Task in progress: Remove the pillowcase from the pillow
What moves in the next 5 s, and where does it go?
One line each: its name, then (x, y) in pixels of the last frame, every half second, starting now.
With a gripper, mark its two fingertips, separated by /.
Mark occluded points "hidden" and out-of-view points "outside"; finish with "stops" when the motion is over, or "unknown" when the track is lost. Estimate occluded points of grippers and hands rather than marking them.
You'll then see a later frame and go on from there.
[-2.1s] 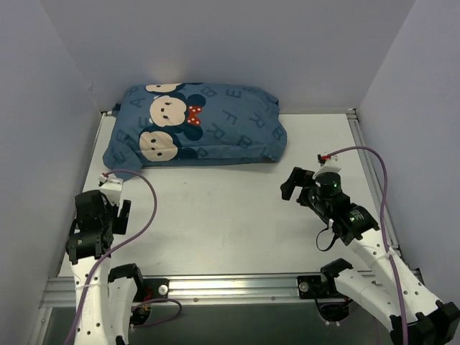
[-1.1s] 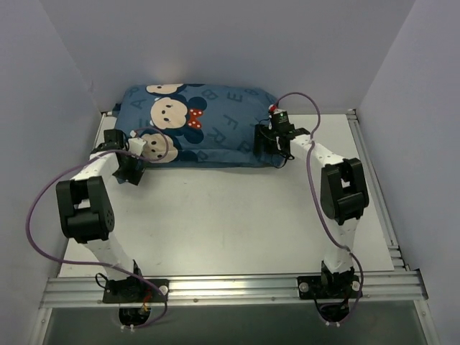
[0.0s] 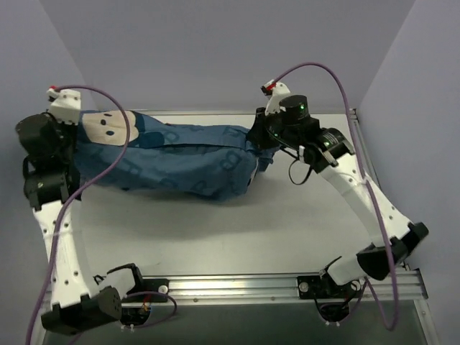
blue cartoon pillowcase: (169, 155) (178, 181) (201, 173) (195, 170) (190, 167) (189, 167) (187, 166) (188, 166) (188, 167) (187, 168) (178, 168)
robot's left gripper: (60, 128)/(60, 128) (54, 115)/(54, 115) (125, 108)/(145, 118) (185, 120)/(202, 141) (228, 145)/(239, 166) (225, 154)/(225, 154) (200, 143)/(200, 143) (208, 157)/(208, 157) (207, 156)/(207, 156) (197, 151)/(197, 151) (215, 131)/(228, 154)
robot's right gripper: (247, 135)/(248, 135) (246, 171)/(246, 171) (270, 141)/(285, 148) (281, 152)/(294, 156) (257, 152)/(267, 157) (263, 151)/(263, 151) (281, 169)/(281, 169) (269, 137)/(286, 143) (263, 168)/(272, 170) (278, 180)/(278, 180) (255, 181)/(255, 181)

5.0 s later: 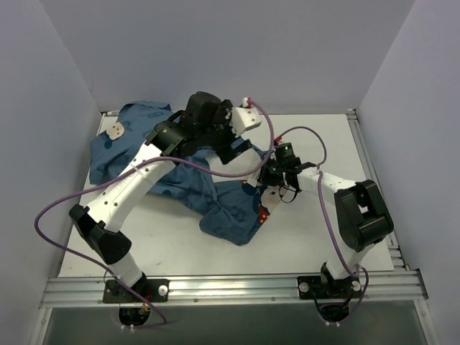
blue cartoon pillowcase: (178, 167) (176, 167) (176, 167) (176, 167) (177, 167) (178, 167) (176, 167) (169, 166) (163, 164) (159, 161) (153, 158)
white pillow: (185, 160) (183, 160) (183, 160) (183, 160) (183, 160) (185, 161) (180, 160) (171, 156) (167, 153) (165, 150) (164, 149)
robot's left gripper: (228, 128)/(240, 153) (240, 157)/(249, 179) (241, 158)/(248, 176) (252, 158)/(258, 175) (244, 165)/(248, 178) (235, 173)/(235, 173) (211, 165)/(211, 165) (213, 138)/(213, 138) (219, 134)/(220, 134) (214, 121)/(215, 121) (205, 107)/(205, 107)
robot's right gripper: (254, 181)/(254, 181) (252, 184)/(252, 184) (258, 174)/(258, 174) (257, 175)/(257, 176) (259, 178)/(259, 178) (272, 172)/(272, 172) (266, 177)/(266, 177) (255, 157)/(269, 161) (220, 163)/(238, 163) (232, 175)/(236, 176) (244, 197)/(244, 197)

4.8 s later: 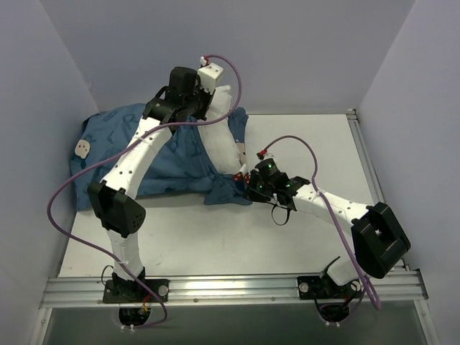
blue cartoon pillowcase: (154, 157) (152, 160) (152, 164) (154, 169) (153, 168) (148, 166) (156, 165) (162, 163) (166, 164) (176, 158) (182, 161)
white pillow: (164, 149) (163, 149) (163, 154) (164, 161) (163, 161) (160, 163) (166, 161) (173, 159) (182, 159) (210, 160) (217, 166)
robot's left gripper: (207, 107)/(207, 107) (196, 104)/(196, 104) (209, 126)/(209, 126) (217, 129)/(217, 129) (218, 129)/(218, 129) (208, 126)/(225, 141) (102, 184)/(127, 188) (84, 181)/(111, 186) (96, 182)/(96, 182) (90, 165)/(90, 165) (85, 152)/(103, 156)
robot's right gripper: (243, 196)/(243, 196) (250, 196)/(250, 196) (250, 164)/(270, 163) (223, 162)/(244, 158) (209, 170)/(226, 166) (215, 173)/(216, 173) (219, 170)/(221, 170) (230, 166)/(231, 166) (243, 162)/(244, 162) (277, 170)/(278, 171) (282, 187)/(283, 187)

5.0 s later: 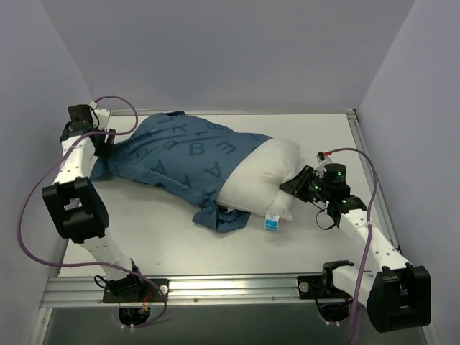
blue cartoon pillowcase: (183, 162) (182, 163) (172, 160) (167, 161) (156, 170) (150, 179) (154, 179) (158, 176) (159, 173) (155, 168) (138, 169)
white pillow: (218, 167) (209, 174) (208, 180) (210, 179) (205, 179) (199, 180) (200, 178) (203, 174) (206, 169) (203, 172) (178, 185)
robot's left gripper: (83, 151)/(106, 156) (184, 118)/(202, 139) (233, 150)/(236, 157) (226, 140)/(226, 140) (180, 131)/(180, 131) (160, 111)/(179, 120) (89, 189)/(114, 195) (110, 206)/(131, 208) (118, 194)/(118, 194) (93, 180)/(93, 180) (104, 168)/(104, 168)
robot's right gripper: (280, 187)/(281, 188) (250, 209)/(252, 209) (251, 214)/(253, 214) (256, 220)/(257, 220) (260, 208)/(262, 208) (264, 199)/(266, 200) (266, 193)/(267, 194) (265, 187)/(267, 188) (283, 178)/(284, 179) (321, 170)/(321, 171) (282, 164)/(282, 164)

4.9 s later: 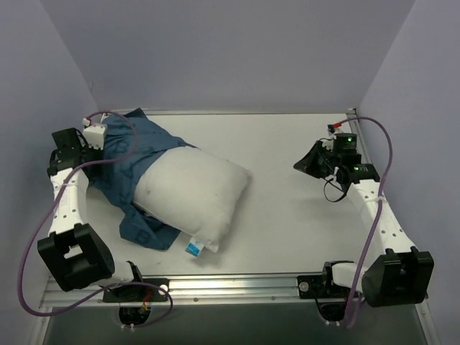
blue cartoon pillowcase: (134, 169) (158, 167) (162, 167) (170, 163) (171, 160) (171, 161) (179, 181) (177, 188) (173, 187) (160, 189) (167, 190)
white pillow: (174, 185) (201, 183) (205, 184) (215, 179) (218, 178) (219, 182) (225, 198) (229, 206) (228, 204) (225, 195) (224, 193)
robot's left gripper: (98, 170)/(98, 170) (123, 166)/(123, 166) (121, 168)/(121, 168) (124, 164)/(124, 164) (115, 155)/(115, 155) (102, 149)/(111, 149) (154, 136)/(173, 151) (220, 163)/(229, 177) (222, 155)/(222, 155) (187, 143)/(187, 143) (172, 126)/(189, 137)
robot's right gripper: (293, 166)/(293, 166) (197, 172)/(217, 163) (200, 190)/(220, 178) (224, 178)/(225, 178) (234, 179)/(235, 179) (235, 188)/(236, 188) (228, 209)/(229, 208) (229, 215)/(230, 214) (231, 214)/(232, 213) (235, 205)/(236, 205) (240, 200)/(241, 200)

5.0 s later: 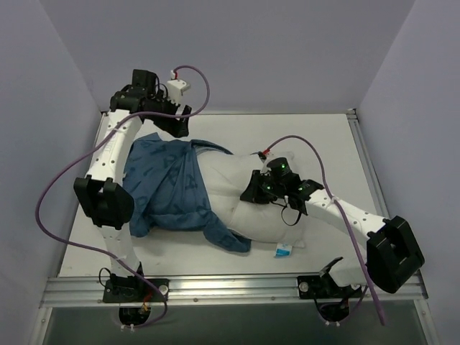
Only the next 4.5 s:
blue cartoon pillowcase: (167, 190) (184, 186) (189, 185) (194, 184) (207, 171) (214, 165) (214, 164) (211, 163) (212, 160) (216, 145)
white pillow: (224, 193) (236, 182) (239, 181) (245, 179) (260, 173) (267, 170) (267, 170) (265, 169) stops
robot's left gripper: (171, 123)/(188, 135) (112, 165)/(133, 177) (109, 215)/(128, 226) (119, 209)/(119, 209) (58, 164)/(58, 164) (146, 185)/(161, 201) (225, 178)/(232, 203) (249, 193)/(259, 213) (253, 196)/(253, 196) (200, 190)/(200, 190)
robot's right gripper: (242, 198)/(243, 198) (261, 182)/(261, 182) (262, 181)/(263, 181) (264, 180)/(265, 180) (287, 173)/(288, 173) (287, 172)/(287, 173) (283, 172)/(284, 172) (281, 170)/(282, 170) (281, 170)/(282, 171) (287, 168)/(287, 169)

